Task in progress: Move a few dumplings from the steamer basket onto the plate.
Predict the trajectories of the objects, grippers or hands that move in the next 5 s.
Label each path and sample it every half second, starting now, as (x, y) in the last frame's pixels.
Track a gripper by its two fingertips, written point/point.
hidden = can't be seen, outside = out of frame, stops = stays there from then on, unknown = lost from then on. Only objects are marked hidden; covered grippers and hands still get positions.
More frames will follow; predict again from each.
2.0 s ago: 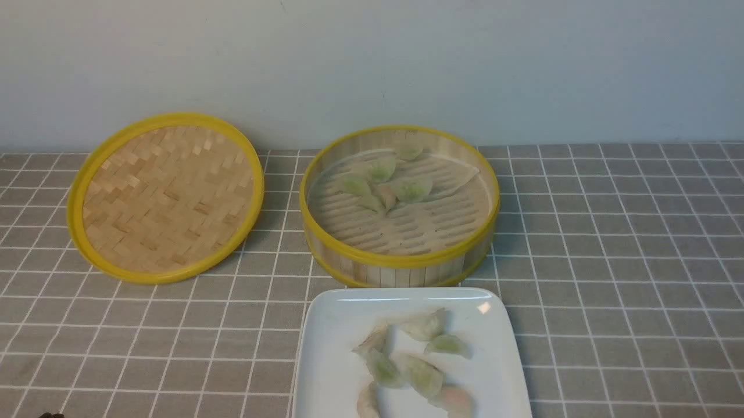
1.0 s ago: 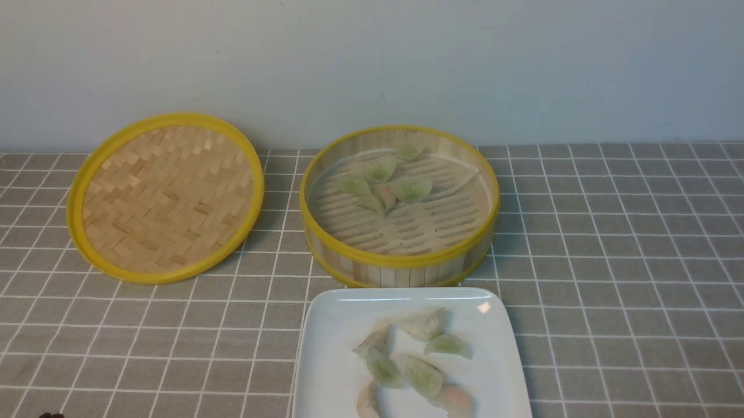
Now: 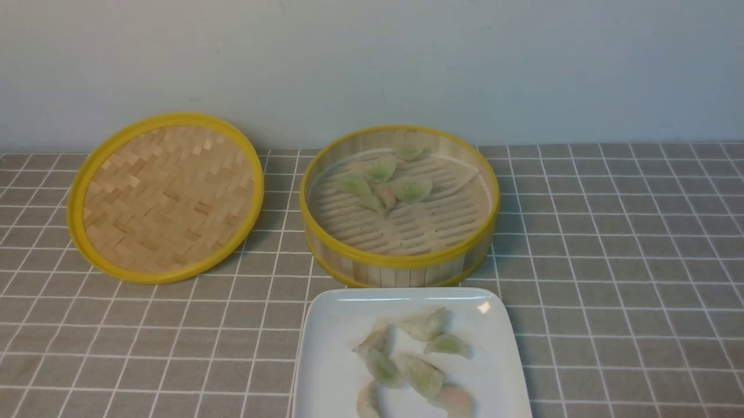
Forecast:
pale green dumpling: (372, 203) (372, 203) (372, 203) (372, 203) (373, 204) hidden hidden hidden hidden (351, 341) (351, 341)
robot's left gripper: outside (116, 185)/(116, 185) (304, 164)/(304, 164) (354, 161)/(355, 161) (362, 185)/(391, 199) (363, 209)/(382, 218) (350, 194)/(372, 205) (335, 282)/(358, 291) (343, 319)/(366, 336) (353, 190)/(381, 206) (357, 172)/(380, 185)

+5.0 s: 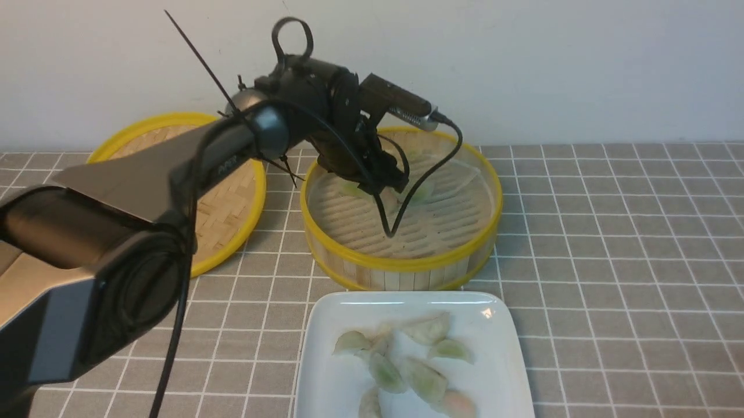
pale green dumpling: (353, 186) hidden (345, 180) hidden (345, 195) (345, 196) (344, 197) (341, 161) (320, 238) (331, 401) (331, 406)
robot's left gripper: (357, 172)/(380, 185) (342, 166)/(363, 181) (345, 150)/(367, 164) (338, 185)/(359, 196) (351, 170)/(366, 178) (330, 177)/(363, 199) (336, 187)/(361, 202) (343, 118)/(372, 132) (297, 242)/(330, 258) (337, 377)/(367, 400) (344, 362)/(385, 389)

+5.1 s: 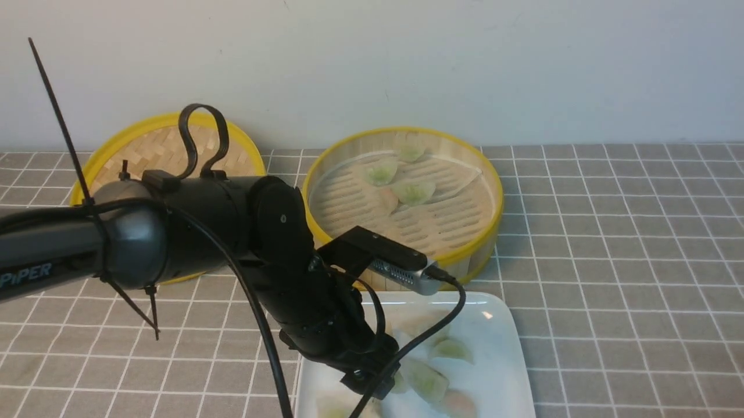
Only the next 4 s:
robot's left gripper: (344, 360)/(385, 387) (365, 286)/(365, 287) (256, 175)/(256, 175) (115, 182)/(115, 182) (33, 279)/(33, 279) (49, 403)/(49, 403) outside outside outside

